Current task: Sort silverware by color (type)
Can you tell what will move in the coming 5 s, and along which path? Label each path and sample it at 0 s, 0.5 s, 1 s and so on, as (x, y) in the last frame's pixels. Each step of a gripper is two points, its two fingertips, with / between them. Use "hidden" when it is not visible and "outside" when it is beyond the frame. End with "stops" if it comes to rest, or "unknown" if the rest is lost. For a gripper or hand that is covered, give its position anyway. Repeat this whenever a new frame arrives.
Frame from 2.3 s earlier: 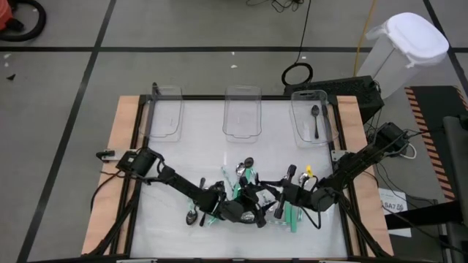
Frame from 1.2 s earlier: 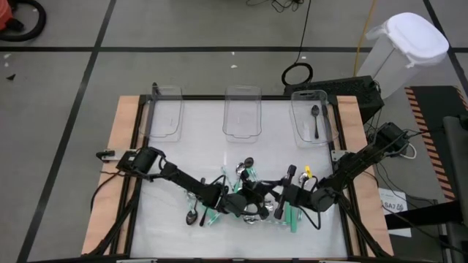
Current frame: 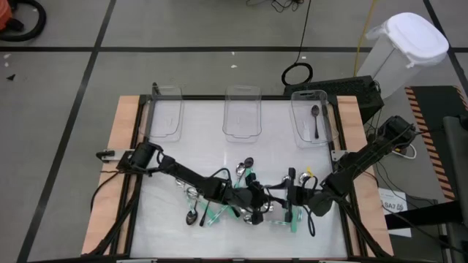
black spoon: (269, 194) (270, 194) (274, 188) (289, 154) (304, 123) (312, 115) (311, 118) (309, 121) stops
robot's left gripper: (273, 199)/(273, 199) (273, 198)/(273, 198) (273, 198)/(274, 199) (259, 186)/(262, 195) (255, 175)/(258, 184) (259, 173)/(262, 183) (258, 186)/(260, 197) (257, 189)/(259, 200) (257, 189)/(259, 200) (256, 189)/(258, 199) (243, 183)/(246, 192)
robot's right gripper: (266, 195)/(267, 188) (266, 192)/(266, 191) (268, 189)/(268, 189) (277, 157)/(278, 157) (300, 119)/(300, 119) (304, 110)/(304, 110) (307, 113)/(307, 113) (310, 118)/(310, 118) (310, 118)/(312, 118) (309, 115)/(312, 114) (295, 137)/(296, 135)

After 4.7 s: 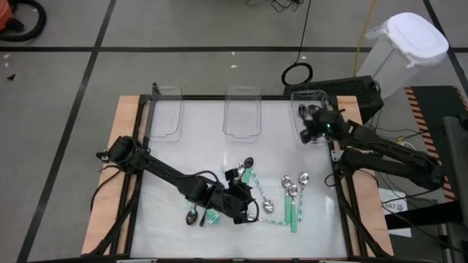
black spoon: (208, 205) (208, 205) (208, 205) hidden (208, 205) (208, 205) (208, 205) (208, 205) (209, 204) (227, 195) (248, 185)
robot's left gripper: (253, 188)/(255, 198) (233, 180)/(237, 189) (219, 195)/(224, 203) (208, 198)/(215, 204) (203, 201)/(211, 206) (205, 202)/(212, 207) (207, 201)/(212, 205) (208, 200)/(212, 203) (208, 197)/(208, 198) (233, 183)/(234, 183) (250, 170)/(251, 170)
robot's right gripper: (302, 123)/(305, 121) (288, 147)/(289, 145) (275, 180)/(275, 176) (268, 193)/(268, 189) (267, 194)/(267, 190) (268, 193)/(267, 189) (268, 193)/(267, 189) (268, 193)/(268, 190) (268, 194)/(268, 190) (267, 193)/(266, 190) (259, 189)/(259, 185)

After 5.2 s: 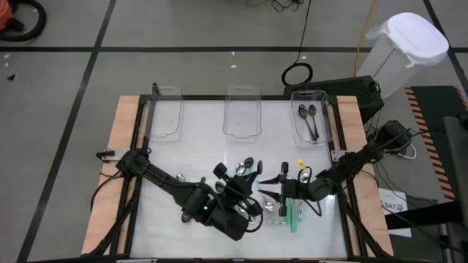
black spoon: (254, 182) (258, 182) (262, 184) (265, 186) (268, 188) (271, 185) (277, 176) stops
robot's left gripper: (257, 171)/(257, 172) (261, 172)/(262, 173) (272, 174)/(273, 174) (271, 177)/(272, 179) (263, 184)/(264, 186) (252, 184)/(253, 186) (234, 177)/(236, 178) (248, 202)/(248, 204) (260, 209)/(260, 211) (251, 197)/(251, 199) (252, 198)/(252, 200)
robot's right gripper: (258, 190)/(259, 183) (254, 195)/(255, 184) (253, 196)/(253, 185) (253, 192)/(253, 189) (256, 190)/(256, 190) (263, 186)/(263, 185) (271, 172)/(271, 172) (273, 170)/(273, 170) stops

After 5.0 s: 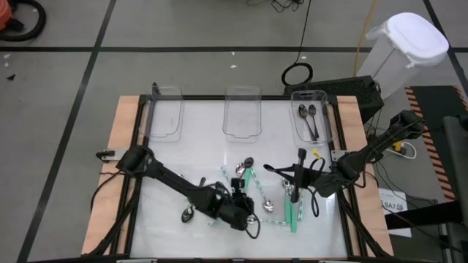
black spoon: (279, 173) (282, 148) (286, 110) (299, 96) (301, 99) (303, 106) (306, 114) (309, 121) (312, 123) stops
robot's left gripper: (252, 198)/(252, 200) (230, 177)/(231, 179) stops
robot's right gripper: (275, 170)/(275, 170) (277, 144)/(277, 144) (289, 115)/(290, 115) (308, 102)/(308, 102) (314, 107)/(314, 107) (316, 114)/(316, 114) (318, 117)/(318, 117) (319, 118)/(319, 118) (318, 119)/(321, 117) (319, 114)/(323, 111) (301, 117)/(305, 113)

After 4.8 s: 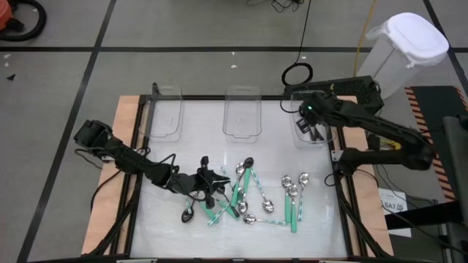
robot's left gripper: (230, 179)/(231, 181) (230, 176)/(230, 178) (227, 175)/(228, 177) (217, 172)/(218, 174) (204, 181)/(205, 182) (196, 201)/(197, 202) (194, 203)/(196, 204) (192, 201)/(195, 204) (192, 200)/(195, 203) (193, 201)/(195, 202) (193, 196)/(194, 197)
robot's right gripper: (308, 114)/(312, 111) (285, 132)/(288, 128) (271, 170)/(272, 164) (257, 204)/(257, 198) (256, 204)/(256, 198) (255, 205)/(255, 199) (253, 207)/(252, 201) stops

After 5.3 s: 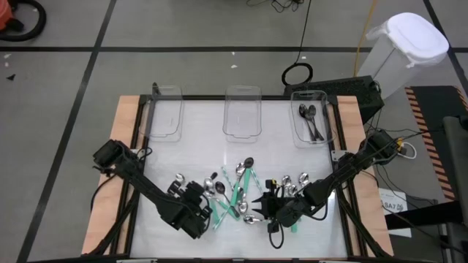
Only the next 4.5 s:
long black spoon: (200, 192) (208, 188) (216, 190) (227, 191) (238, 193) (240, 194) (241, 196) (242, 196) (246, 194) (254, 174)
spoon with mint green handle: (212, 201) (220, 206) hidden hidden hidden hidden hidden hidden hidden hidden
robot's left gripper: (198, 193)/(199, 193) (205, 188)/(206, 188) (214, 190)/(214, 190) (226, 191)/(226, 192) (234, 191)/(234, 191) (237, 194)/(237, 194) (237, 194)/(237, 195) (237, 194)/(237, 195) (238, 182)/(239, 192) (229, 181)/(231, 191)
robot's right gripper: (252, 209)/(252, 202) (252, 209)/(252, 202) (250, 203)/(250, 197) (252, 197)/(252, 192) (253, 201)/(255, 190) (254, 204)/(255, 194) (254, 202)/(255, 196) (254, 200)/(254, 196) (255, 198)/(255, 194) (266, 183)/(267, 179)

